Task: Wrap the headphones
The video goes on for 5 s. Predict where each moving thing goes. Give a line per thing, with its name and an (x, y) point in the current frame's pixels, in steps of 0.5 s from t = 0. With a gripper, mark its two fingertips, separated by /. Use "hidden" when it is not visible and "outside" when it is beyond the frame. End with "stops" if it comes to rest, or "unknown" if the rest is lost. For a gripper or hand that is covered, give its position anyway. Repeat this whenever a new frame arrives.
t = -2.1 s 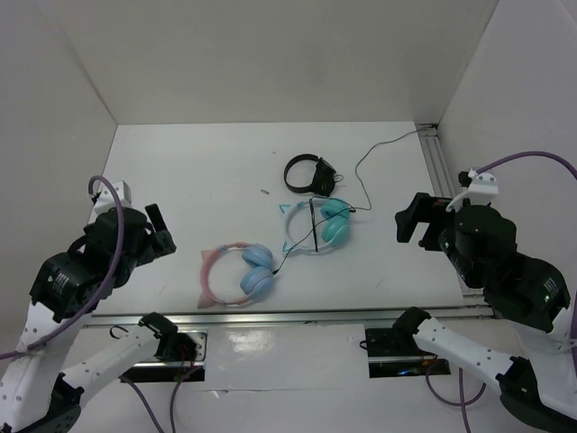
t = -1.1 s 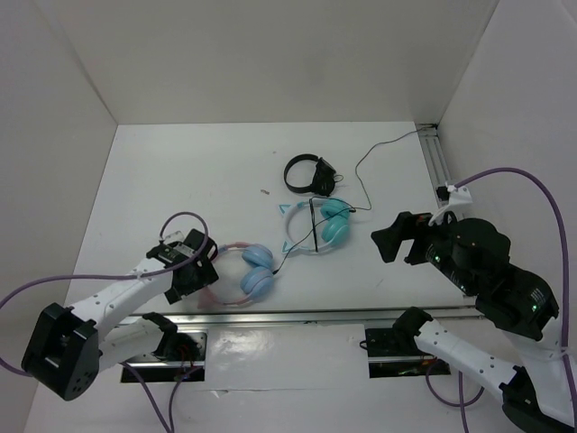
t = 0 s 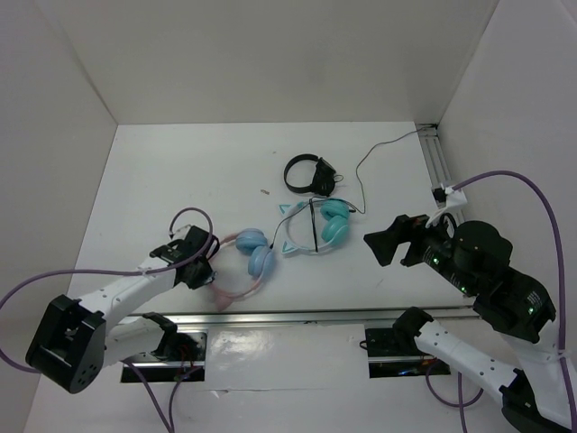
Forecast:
pink and blue cat-ear headphones: (240, 266) (243, 230) (230, 185) (225, 178) (222, 183) (220, 186) (263, 231) (294, 275) (289, 280) (282, 272) (264, 235)
robot's left gripper: (208, 281)/(210, 280) (206, 246)/(209, 245) (182, 179)/(185, 179) (183, 183)/(186, 183) (173, 183)/(175, 183) (170, 183)/(173, 183) (226, 211)/(229, 212) (273, 249)/(274, 251) (269, 247)/(270, 249) (253, 232)/(255, 234) (235, 207)/(237, 208)
robot's right gripper: (365, 234)/(396, 227) (352, 235)/(380, 224) (321, 208)/(347, 188) (307, 184)/(327, 174) (308, 204)/(314, 200) (327, 198)/(327, 198) (329, 195)/(329, 195) (308, 233)/(308, 233) (307, 230)/(307, 230) (291, 243)/(300, 230) (282, 248)/(290, 236)

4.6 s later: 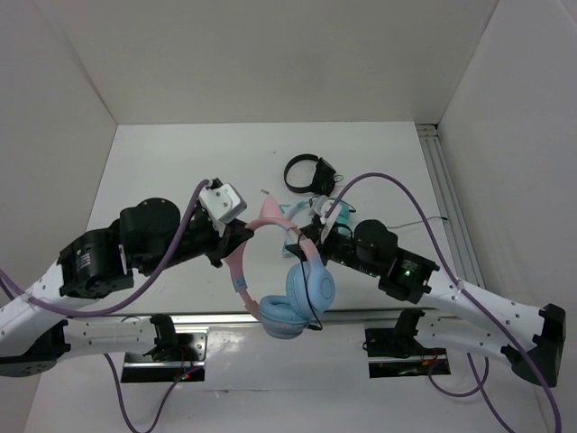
pink and blue cat-ear headphones: (280, 271) (261, 228) (235, 191) (232, 162) (242, 164) (243, 182) (257, 215) (279, 253) (283, 270) (272, 270) (260, 257)
robot's left gripper: (252, 229)/(254, 231) (226, 199)/(228, 200) (189, 181)/(191, 182) (186, 155)/(189, 155) (196, 170)/(199, 169) (200, 187)/(203, 187) (215, 214)/(217, 214) (256, 241)/(258, 242) (251, 244)/(253, 245) (236, 249)/(238, 251) (226, 237)/(228, 239)
robot's right gripper: (286, 246)/(294, 231) (285, 247)/(293, 236) (286, 240)/(286, 240) (282, 265)/(282, 265) (284, 271)/(284, 271) (266, 261)/(266, 261) (303, 220)/(303, 220) (310, 218)/(310, 218) (310, 218)/(311, 217) (289, 242)/(291, 241) (269, 250)/(280, 234)

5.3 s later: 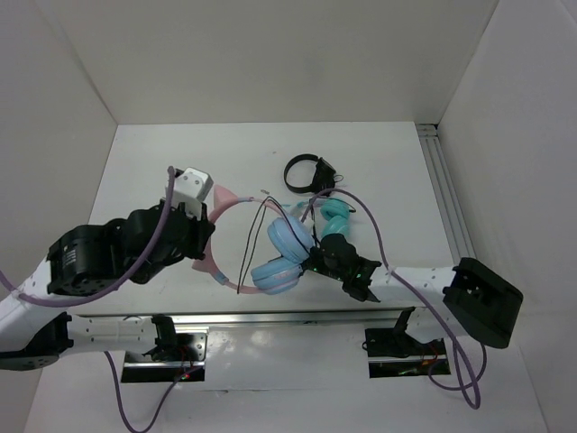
pink and blue cat-ear headphones: (254, 242) (247, 234) (242, 234) (231, 199) (236, 183) (243, 195) (248, 229) (259, 260) (269, 279) (272, 286) (270, 285)
robot's left gripper: (211, 224)/(214, 225) (201, 219)/(203, 220) (195, 222)/(198, 223) (178, 210)/(180, 210) (186, 172)/(189, 172) (194, 197)/(197, 197) (218, 217)/(220, 218) (231, 246)/(233, 247) (240, 258)/(242, 260) (246, 262)/(248, 264) (242, 260)/(244, 261)
robot's right gripper: (268, 262)/(277, 249) (268, 272)/(277, 260) (269, 251)/(269, 250) (259, 262)/(259, 262) (268, 282)/(268, 282) (257, 303)/(257, 303) (262, 270)/(262, 270) (281, 245)/(281, 245) (292, 243)/(292, 243) (293, 244)/(293, 244) (294, 240)/(301, 233)

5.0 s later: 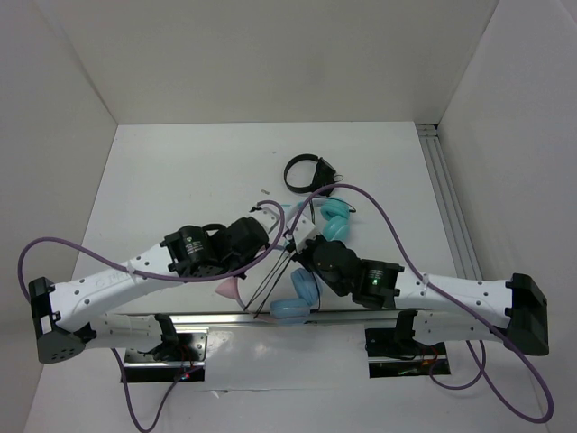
pink and blue cat-ear headphones: (270, 285) (263, 277) (268, 273) (260, 269) (257, 255) (257, 245) (277, 262) (296, 274) (314, 283) (312, 263) (313, 253)
teal cat-ear headphones: (316, 226) (316, 226) (316, 226) (316, 226) (316, 226) (316, 226) (316, 226) (316, 225) (315, 223) (312, 209) (310, 198)
black headphones: (310, 174) (310, 174) (310, 174) (310, 174) (310, 174) (310, 174) (310, 174) (310, 174) (310, 174) (313, 168) (317, 161)
robot's left gripper: (242, 260)/(244, 261) (239, 252)/(241, 253) (240, 247)/(242, 248) (233, 246)/(235, 247) (224, 236)/(226, 237) (221, 226)/(223, 227) (233, 236)/(236, 236) (265, 275)/(267, 276) (279, 279)/(281, 280) (276, 264)/(278, 264) (276, 252)/(281, 252)
robot's right gripper: (294, 240)/(301, 233) (293, 239)/(318, 219) (297, 231)/(327, 211) (295, 229)/(324, 209) (326, 206)/(358, 200) (345, 195)/(379, 197) (350, 193)/(384, 196) (352, 196)/(387, 199) stops

